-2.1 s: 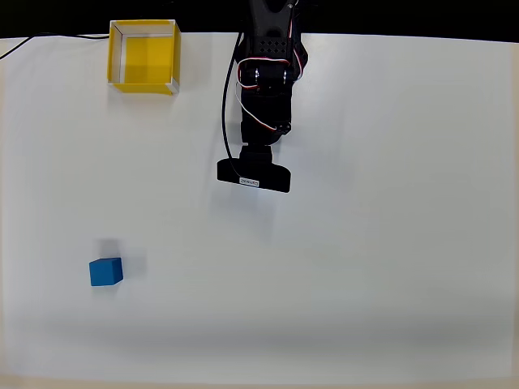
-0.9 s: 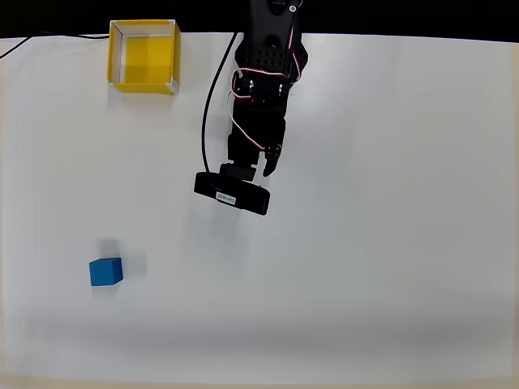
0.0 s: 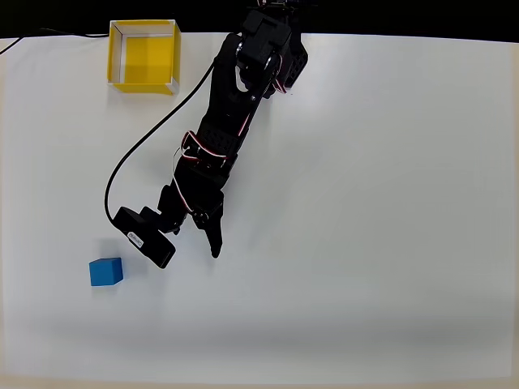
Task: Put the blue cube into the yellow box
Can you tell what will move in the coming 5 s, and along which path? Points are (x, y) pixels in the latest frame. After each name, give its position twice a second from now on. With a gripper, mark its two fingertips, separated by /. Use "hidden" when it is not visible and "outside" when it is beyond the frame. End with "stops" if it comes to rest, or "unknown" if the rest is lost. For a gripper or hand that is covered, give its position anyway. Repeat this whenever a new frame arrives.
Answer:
blue cube: (106, 271) (106, 271) (106, 271) (106, 271) (105, 271) (102, 272) (97, 271) (94, 268) (90, 265) (93, 259) (93, 247)
gripper: (177, 236)/(209, 259) (157, 237)/(196, 264) (124, 243)/(158, 277) (111, 254)/(147, 285) (90, 251)/(123, 282) (79, 259)/(108, 287) (72, 265)/(100, 291) (75, 263)/(95, 283) (78, 261)/(94, 275) (83, 258)/(98, 271) (91, 240)/(107, 253)

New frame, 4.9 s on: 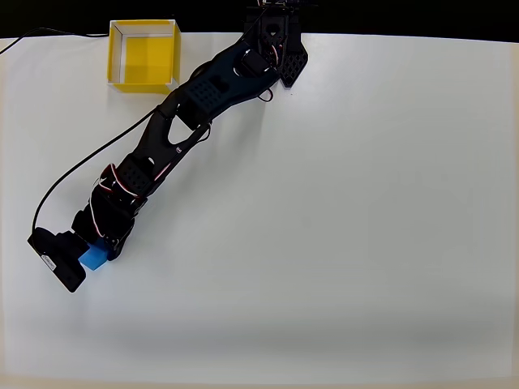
blue cube: (95, 254) (89, 225) (85, 175) (86, 112) (105, 90) (130, 78) (154, 66) stops
gripper: (88, 247)/(104, 260) (87, 216)/(103, 231) (83, 165)/(98, 182) (87, 100)/(97, 120) (109, 54)/(115, 76) (133, 45)/(136, 66) (147, 48)/(153, 83) (142, 42)/(151, 76) (136, 54)/(151, 89) (199, 142)/(227, 159) (245, 167)/(275, 174)

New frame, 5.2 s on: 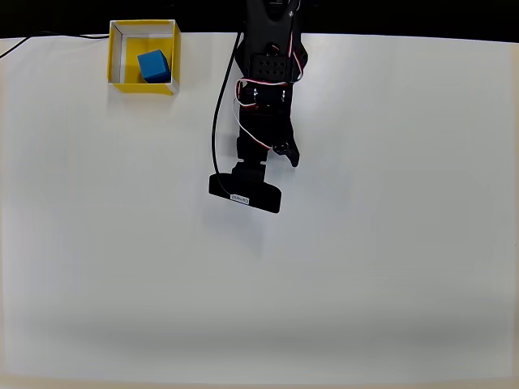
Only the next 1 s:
gripper: (259, 164)/(289, 168) (262, 162)/(291, 165) (262, 144)/(262, 144)

